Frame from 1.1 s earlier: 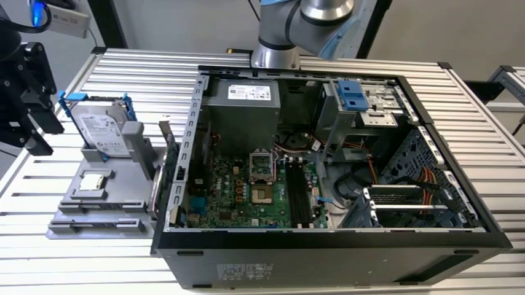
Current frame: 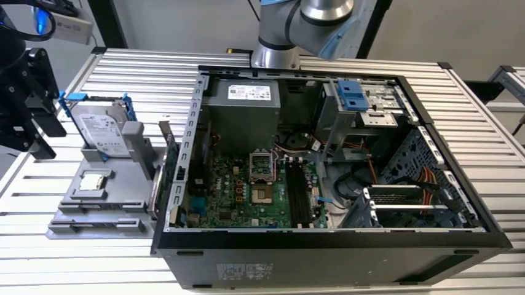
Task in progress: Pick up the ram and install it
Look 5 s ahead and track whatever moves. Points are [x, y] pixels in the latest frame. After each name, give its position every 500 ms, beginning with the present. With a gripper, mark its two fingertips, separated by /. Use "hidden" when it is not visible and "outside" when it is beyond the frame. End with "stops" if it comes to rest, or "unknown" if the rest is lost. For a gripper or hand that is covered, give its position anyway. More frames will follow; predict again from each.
gripper: [60, 113]/[32, 166] [61, 114]/[33, 167] [61, 114]/[33, 168] [61, 115]/[34, 168] [62, 117]/[35, 169] [63, 118]/[36, 171] [63, 119]/[37, 171] [64, 119]/[38, 172] [64, 120]/[39, 173] [66, 123]/[41, 175] [67, 125]/[43, 177]

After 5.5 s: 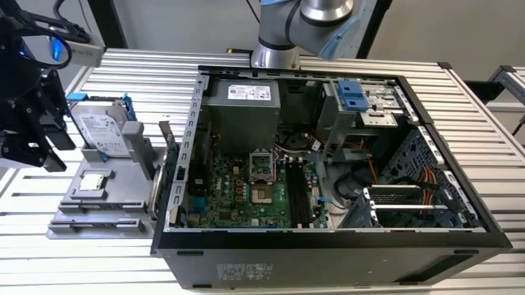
gripper: [68, 127]/[45, 179] [69, 129]/[47, 181] [70, 130]/[48, 182] [70, 131]/[49, 183] [71, 132]/[50, 184] [71, 133]/[50, 185] [72, 134]/[51, 186] [73, 135]/[53, 187] [74, 137]/[54, 188] stops

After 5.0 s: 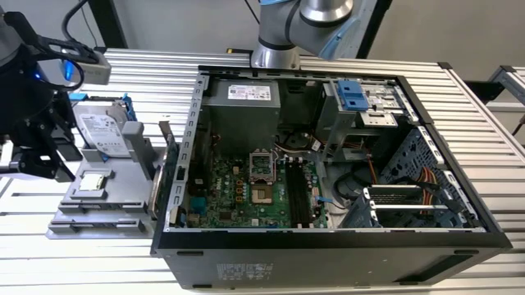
gripper: [75, 139]/[56, 190] [76, 140]/[56, 191] [77, 141]/[57, 192] [77, 143]/[59, 194] [78, 144]/[59, 195] [79, 145]/[61, 196] [80, 147]/[61, 197] [81, 149]/[63, 199] [82, 151]/[64, 202] [83, 155]/[65, 205] [84, 158]/[67, 208]

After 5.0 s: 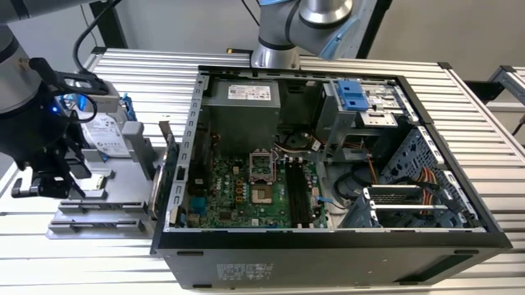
gripper: [84, 158]/[67, 208] [85, 161]/[69, 211] [87, 164]/[71, 214] [89, 167]/[73, 216] [89, 168]/[73, 217] [89, 172]/[73, 221] [89, 175]/[74, 226] [90, 180]/[74, 230] [90, 184]/[75, 235] [92, 187]/[77, 238] [94, 190]/[80, 240]

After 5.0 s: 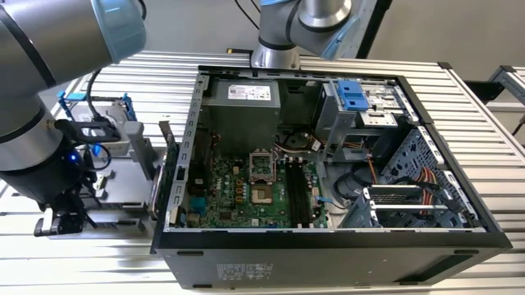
gripper: [94, 190]/[80, 240] [96, 193]/[82, 243] [96, 196]/[82, 245] [96, 199]/[83, 248] [97, 201]/[84, 249] [97, 201]/[84, 249] [97, 201]/[84, 249] [97, 202]/[85, 249] [94, 227]/[94, 227] stops

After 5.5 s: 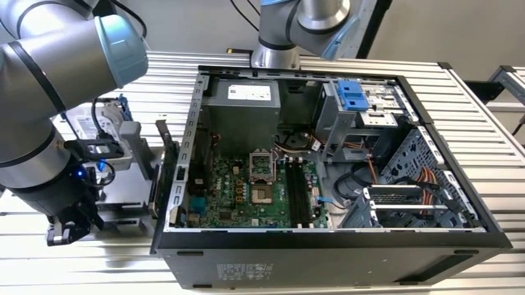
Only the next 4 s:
RAM stick: [97, 225] [96, 224] [95, 223] [93, 221] [92, 220] [90, 219] [89, 217] [87, 216] [85, 214]
gripper: [94, 227]/[94, 227] [94, 227]/[94, 227] [92, 224]/[92, 224] [90, 223]/[90, 223] [89, 222]/[89, 222] [88, 220]/[88, 220] [86, 218]/[86, 218] [85, 217]/[85, 217] [83, 214]/[83, 214]

